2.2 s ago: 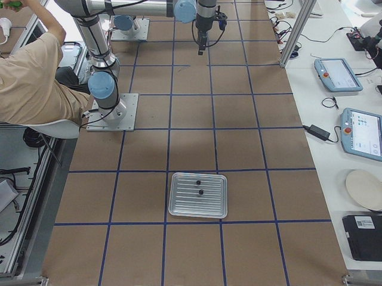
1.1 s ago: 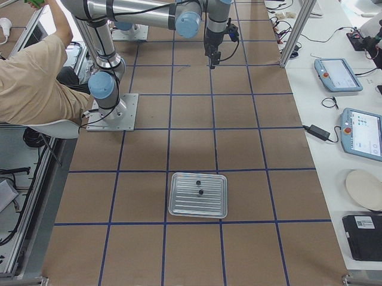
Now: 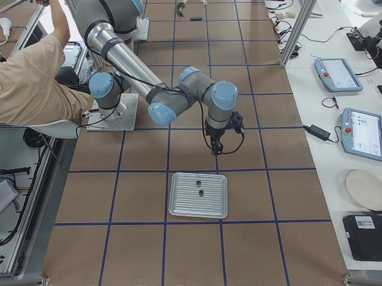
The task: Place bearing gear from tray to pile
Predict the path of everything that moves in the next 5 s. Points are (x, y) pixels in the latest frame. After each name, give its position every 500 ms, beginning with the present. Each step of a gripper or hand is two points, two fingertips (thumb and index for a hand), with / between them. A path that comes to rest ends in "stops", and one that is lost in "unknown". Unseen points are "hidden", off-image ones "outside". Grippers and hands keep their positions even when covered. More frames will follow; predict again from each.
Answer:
small black bearing gear: (201, 192) hidden hidden hidden hidden hidden hidden hidden (214, 164) (215, 137) (211, 99)
hand on the left: (45, 2)/(42, 1) outside outside outside outside outside outside (2, 24)/(1, 20) outside outside (4, 21)/(1, 17)
robot's right gripper: (208, 137)/(214, 155) (201, 171)/(206, 190) (197, 180)/(205, 198) (196, 184)/(207, 200) (193, 183)/(205, 198) (193, 183)/(204, 198) (194, 185)/(203, 197) (196, 189)/(200, 194) (202, 182)/(205, 186) (218, 134)/(220, 138) (209, 88)/(211, 91)

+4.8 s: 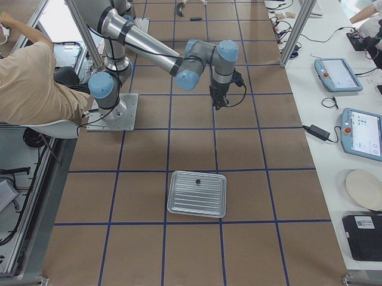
small black bearing gear: (216, 108) (205, 87) (194, 66) hidden hidden hidden hidden (191, 61) (191, 61) (191, 61) (194, 57)
hand on the left: (3, 23)/(1, 18) (5, 20)/(2, 15) (7, 17)/(4, 12) (25, 26)/(24, 22) (47, 37)/(48, 34) (69, 49)/(72, 48) (63, 54)/(66, 54) (53, 54)/(57, 55) (62, 50)/(66, 50) (71, 46)/(75, 44) (76, 46)/(80, 44)
robot's left gripper: outside outside outside/(202, 1) outside/(202, 2) outside/(201, 6) (198, 19)/(197, 28) (197, 37)/(196, 46) (194, 49)/(193, 57) (192, 53)/(190, 62) (191, 57)/(189, 63) (191, 60)/(190, 62)
robot's right gripper: (215, 106)/(217, 109) (200, 71)/(201, 74) (192, 62)/(192, 64) (192, 58)/(192, 62) (204, 65)/(207, 75) (210, 92)/(217, 104) (205, 123)/(215, 136) (194, 153)/(205, 167) (192, 167)/(205, 180) (192, 171)/(205, 183) (193, 175)/(206, 186)

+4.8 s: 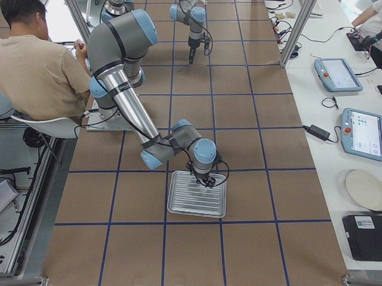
small black bearing gear: (191, 61) (199, 51) (207, 36) (211, 17) (207, 6) (200, 8) hidden hidden hidden hidden hidden
small black bearing gear: (198, 181) (198, 181) (198, 181) (201, 176) (210, 156) (210, 109) (200, 75) (196, 65) (196, 62) (196, 59) (196, 58)
hand on the left: (76, 44)/(81, 41) (75, 48)/(79, 47) (77, 55)/(81, 55) (81, 61)/(84, 61) outside outside outside outside outside outside outside
robot's left gripper: (191, 58)/(189, 64) (194, 57)/(194, 59) (207, 35)/(207, 38) (210, 15)/(210, 17) (205, 6)/(205, 7) (197, 8)/(197, 9) (193, 11)/(193, 13) (194, 10)/(195, 13) outside/(205, 6) (211, 5)/(213, 12) (210, 16)/(212, 23)
robot's right gripper: (193, 174)/(206, 186) (194, 177)/(204, 186) (196, 179)/(203, 185) (197, 181)/(201, 184) (208, 157)/(211, 160) (210, 106)/(212, 109) (199, 70)/(200, 73) (191, 59)/(191, 61) (193, 53)/(192, 55) (199, 50)/(198, 55) (208, 48)/(209, 58)

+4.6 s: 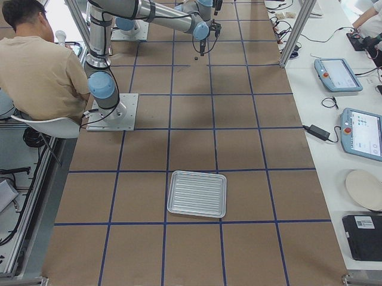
robot's left gripper: (212, 9)/(214, 16) (209, 19)/(211, 27) (207, 37)/(208, 46) (199, 50)/(199, 59) (195, 52)/(195, 60) (195, 55)/(195, 60) (195, 56)/(195, 58) (205, 38)/(205, 40) (207, 12)/(207, 13) (199, 3)/(199, 4) (195, 3)/(196, 5)
robot's right gripper: (203, 48)/(202, 55) (209, 49)/(210, 60) (207, 44)/(208, 56) (207, 37)/(207, 48) (201, 38)/(203, 49) (201, 39)/(203, 50) (199, 40)/(201, 52) stops

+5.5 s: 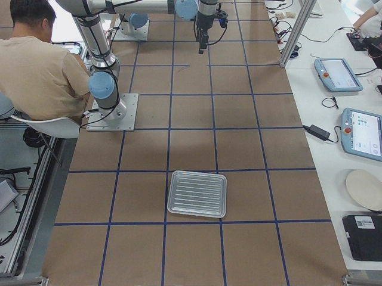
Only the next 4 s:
robot's left gripper: (194, 7)/(194, 8) (193, 8)/(194, 10) (193, 9)/(193, 11) (194, 7)/(194, 10) outside/(202, 3) outside outside/(210, 2) outside/(203, 5) outside/(201, 2)
robot's right gripper: (198, 42)/(200, 53) (198, 42)/(200, 53) (198, 43)/(200, 54) (198, 43)/(201, 54) (200, 44)/(203, 55) (200, 45)/(203, 56) (200, 45)/(203, 56) (204, 43)/(208, 54) (206, 40)/(209, 52)

